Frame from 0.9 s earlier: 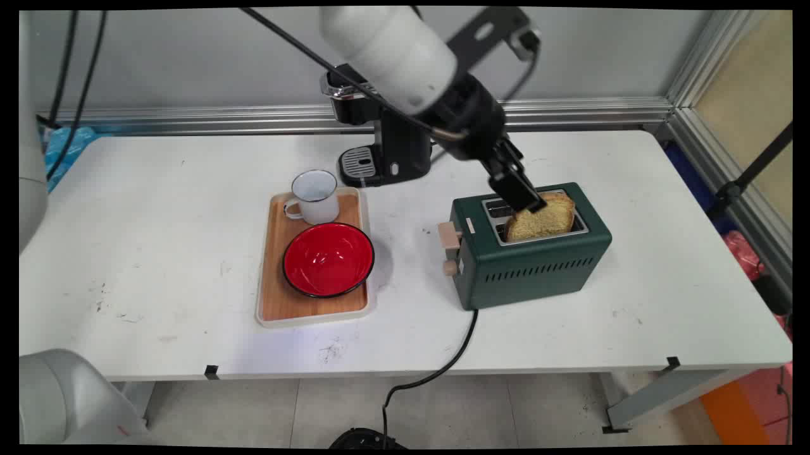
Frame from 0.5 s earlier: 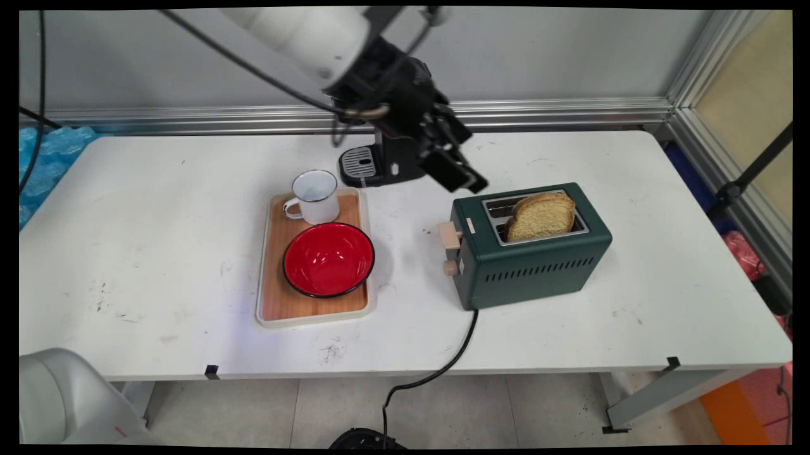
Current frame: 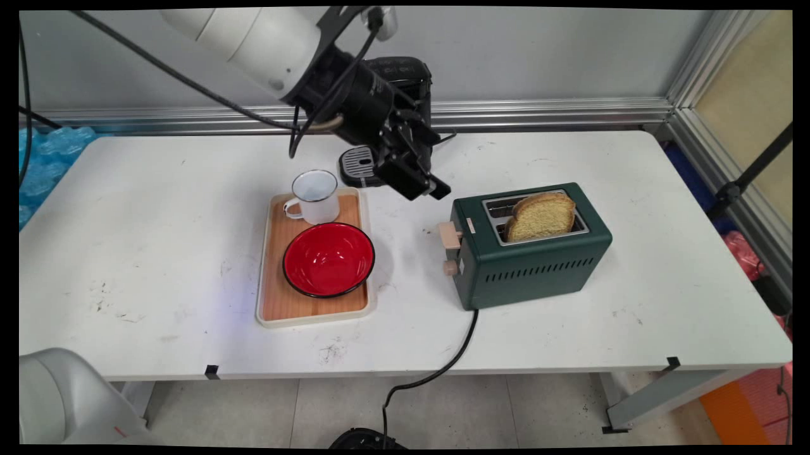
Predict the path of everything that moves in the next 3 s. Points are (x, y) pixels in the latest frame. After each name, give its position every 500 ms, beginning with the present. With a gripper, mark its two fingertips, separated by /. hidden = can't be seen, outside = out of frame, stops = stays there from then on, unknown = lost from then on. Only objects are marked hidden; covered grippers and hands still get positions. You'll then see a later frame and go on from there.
beige toaster lever: (448, 235) (448, 235) (448, 235) (448, 236) (448, 242) (449, 248) (449, 254)
black robot gripper: (442, 196)/(438, 140) (444, 212)/(440, 172) (442, 214)/(444, 206) (443, 227)/(446, 220) (446, 234)/(448, 228) (448, 242)/(451, 236) (451, 249)/(453, 243)

